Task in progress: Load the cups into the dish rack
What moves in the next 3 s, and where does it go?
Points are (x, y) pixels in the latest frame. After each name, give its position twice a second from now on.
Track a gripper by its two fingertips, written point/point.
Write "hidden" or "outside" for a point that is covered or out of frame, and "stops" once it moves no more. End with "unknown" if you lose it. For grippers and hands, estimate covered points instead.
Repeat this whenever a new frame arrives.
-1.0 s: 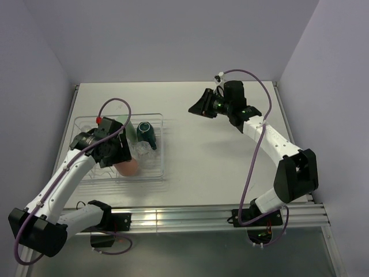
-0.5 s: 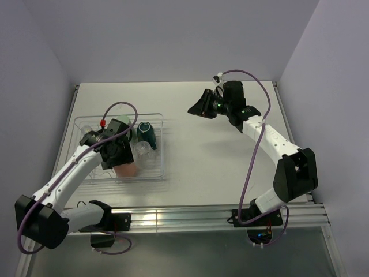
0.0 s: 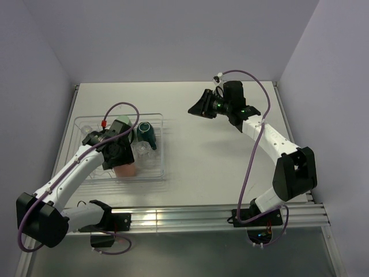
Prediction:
robot's left gripper: (112, 167)/(128, 163) (112, 167)/(129, 163) (110, 168)/(130, 162) (110, 162)/(130, 155) (105, 143)/(128, 136) (121, 121)/(143, 116) (126, 123)/(146, 121)
robot's right gripper: (189, 111)/(192, 112) (189, 111)/(192, 112) (188, 111)/(191, 112) (188, 111)/(191, 112) (189, 111)/(192, 112) (198, 106)/(202, 107) (216, 108)/(228, 109)

